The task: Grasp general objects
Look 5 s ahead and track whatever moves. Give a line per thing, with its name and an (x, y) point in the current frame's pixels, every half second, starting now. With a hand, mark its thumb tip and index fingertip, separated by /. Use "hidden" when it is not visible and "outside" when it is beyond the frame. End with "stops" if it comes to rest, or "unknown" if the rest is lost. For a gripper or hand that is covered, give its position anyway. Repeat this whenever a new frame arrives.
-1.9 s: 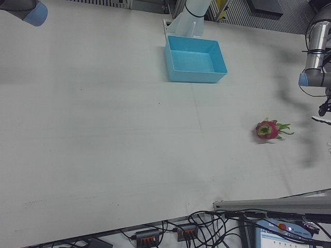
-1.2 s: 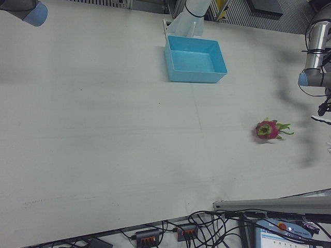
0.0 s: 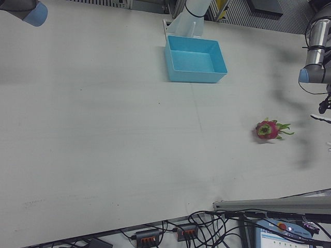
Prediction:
white five-fingered robot hand: (311, 115)/(326, 143) (296, 112)/(305, 140) (280, 110)/(283, 137) (267, 107)/(263, 135) (268, 109)/(264, 141) (270, 110)/(266, 141) (271, 111)/(269, 142) (271, 111)/(270, 143) (270, 111)/(270, 143) stops

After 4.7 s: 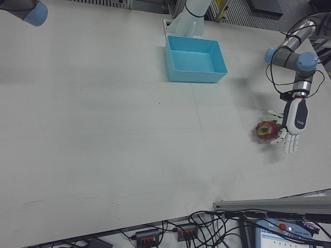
pink dragon fruit: (270, 130) (269, 128) (269, 126) (267, 125) (263, 119) (261, 117) (261, 117) (262, 117) (262, 117) (262, 117) (262, 114)
white five-fingered robot hand: (268, 111)/(271, 143) (268, 112)/(272, 139) (267, 112)/(272, 136) (267, 113)/(272, 132) (270, 113)/(267, 127) (270, 110)/(266, 124) (263, 103)/(262, 124) (258, 99)/(258, 125) (259, 100)/(255, 124) (259, 100)/(253, 123) (259, 99)/(251, 119)

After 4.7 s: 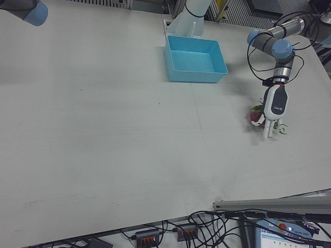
pink dragon fruit: (262, 117) (261, 110) (260, 104) (253, 92) (241, 78) (232, 65) (227, 54) (222, 43) (212, 43) (196, 54) (185, 62)
white five-fingered robot hand: (260, 101)/(252, 122) (259, 98)/(251, 116) (258, 94)/(249, 110) (253, 84)/(244, 97) (245, 68)/(236, 78) (238, 56)/(228, 62) (233, 47)/(221, 51) (228, 38)/(214, 40) (233, 41)/(220, 43) (250, 56)/(240, 62) (262, 67)/(254, 75)

